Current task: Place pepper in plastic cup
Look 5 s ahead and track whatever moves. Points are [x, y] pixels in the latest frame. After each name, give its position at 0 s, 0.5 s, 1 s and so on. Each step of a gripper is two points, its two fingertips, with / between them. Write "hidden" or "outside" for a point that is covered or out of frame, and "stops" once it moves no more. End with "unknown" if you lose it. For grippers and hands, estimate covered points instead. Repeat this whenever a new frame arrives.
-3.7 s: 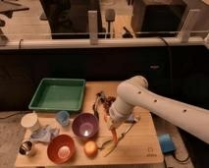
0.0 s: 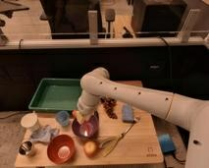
red chili pepper: [81, 122] [81, 122] [80, 122] [80, 122] [75, 118] [65, 114] [60, 113] [61, 115] [62, 116] [62, 116] [62, 119]
robot's right gripper: [83, 122]/[81, 123] [82, 122]/[80, 123] [81, 122]/[80, 123] [80, 122]/[79, 123] [77, 119]/[76, 120] [64, 112]/[63, 113] [59, 113]/[58, 114] [63, 113]/[57, 119] [68, 111]/[53, 124] [69, 109]/[53, 123] [71, 107]/[55, 120]

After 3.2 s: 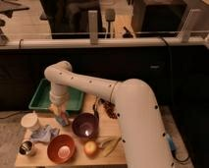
red chili pepper: [60, 114] [62, 116] [62, 116] [63, 116] [61, 123] [58, 132] [57, 134] stops
robot's right gripper: [60, 114]/[58, 116] [65, 113]/[56, 121] [68, 110]/[53, 124] [70, 108]/[54, 122] [71, 107]/[55, 120] stops

